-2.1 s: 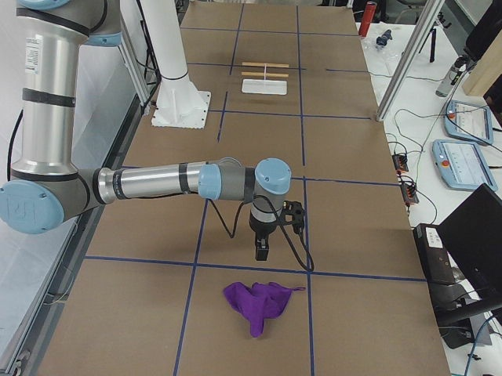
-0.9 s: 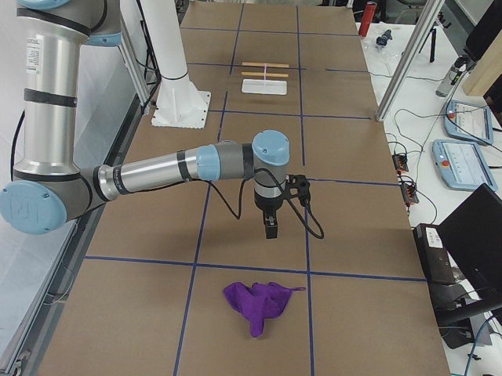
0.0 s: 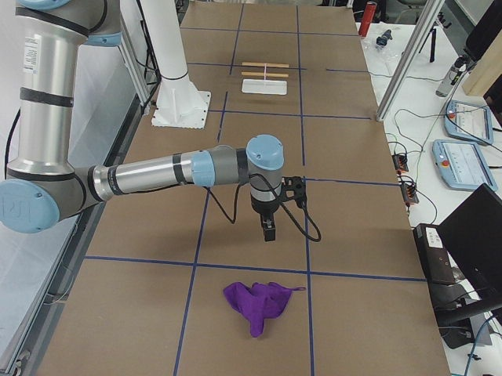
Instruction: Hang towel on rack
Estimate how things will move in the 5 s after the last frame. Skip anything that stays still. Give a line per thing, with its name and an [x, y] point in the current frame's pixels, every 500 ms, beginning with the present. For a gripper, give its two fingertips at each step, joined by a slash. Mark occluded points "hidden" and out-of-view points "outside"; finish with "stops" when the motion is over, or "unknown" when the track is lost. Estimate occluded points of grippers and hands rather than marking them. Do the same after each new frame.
purple towel: [258, 304] [258, 304] [258, 304] [258, 304] [262, 301] [268, 297] [277, 279] [293, 229] [309, 178] [306, 141] [294, 119]
robot's left gripper: outside outside outside outside outside outside outside outside outside/[305, 4] [303, 23]/[305, 24] [290, 48]/[298, 48]
robot's right gripper: [264, 214]/[269, 239] [260, 235]/[269, 260] [248, 262]/[258, 288] [248, 292]/[260, 316] [253, 297]/[262, 315] [260, 301]/[262, 304] [282, 273]/[282, 274] [310, 217]/[310, 217] [314, 167]/[314, 168] [304, 129]/[305, 130] [289, 104]/[290, 104]

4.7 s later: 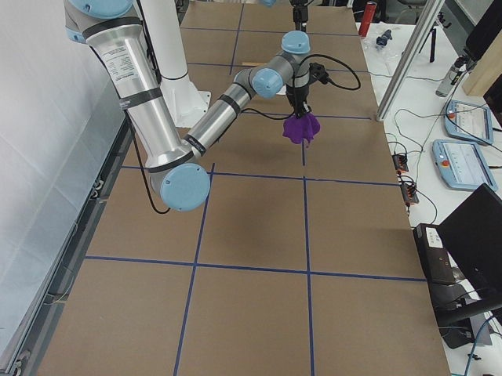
purple towel: [301, 128] [289, 112] [277, 96] [272, 90] [270, 89] [269, 87] [268, 87] [267, 86] [266, 86] [269, 95] [273, 103]
robot's left gripper: [297, 35]/[302, 35] [286, 58]/[295, 58] [279, 69]/[289, 70] [276, 76]/[286, 77] [276, 80]/[284, 81] [276, 80]/[285, 81] [276, 80]/[284, 81] [275, 82]/[282, 82] [275, 83]/[279, 83] stops
robot's right gripper: [298, 117]/[298, 118] [283, 96]/[283, 97] [272, 85]/[273, 85] [270, 81]/[270, 81] [267, 78]/[267, 78] [265, 78]/[266, 78] [265, 78]/[265, 78] [264, 78]/[265, 78] [264, 77]/[265, 78] [264, 78]/[265, 78] [258, 78]/[269, 84]

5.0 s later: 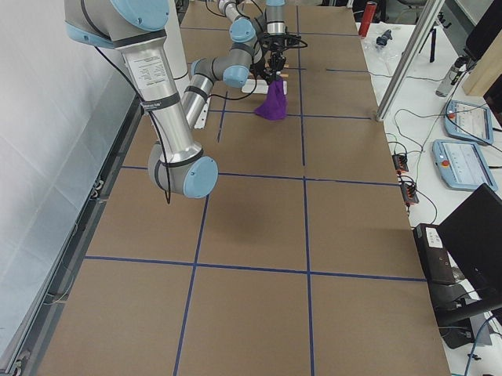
purple towel: [273, 103] [272, 89] [272, 77] stops
robot's left gripper: [276, 82]/[276, 82] [272, 74]/[272, 74] [274, 63]/[274, 63] [275, 55]/[275, 55] [274, 53]/[274, 53] [274, 53]/[274, 54] [282, 39]/[280, 44] [296, 8]/[290, 17] outside/[289, 1] outside/[277, 3] outside/[276, 4]
robot's right gripper: [258, 78]/[269, 84] [266, 96]/[280, 107] [293, 135]/[307, 148] [318, 184]/[336, 199] [322, 209]/[341, 226] [316, 223]/[334, 243] [310, 243]/[324, 269] [302, 257]/[310, 285] stops

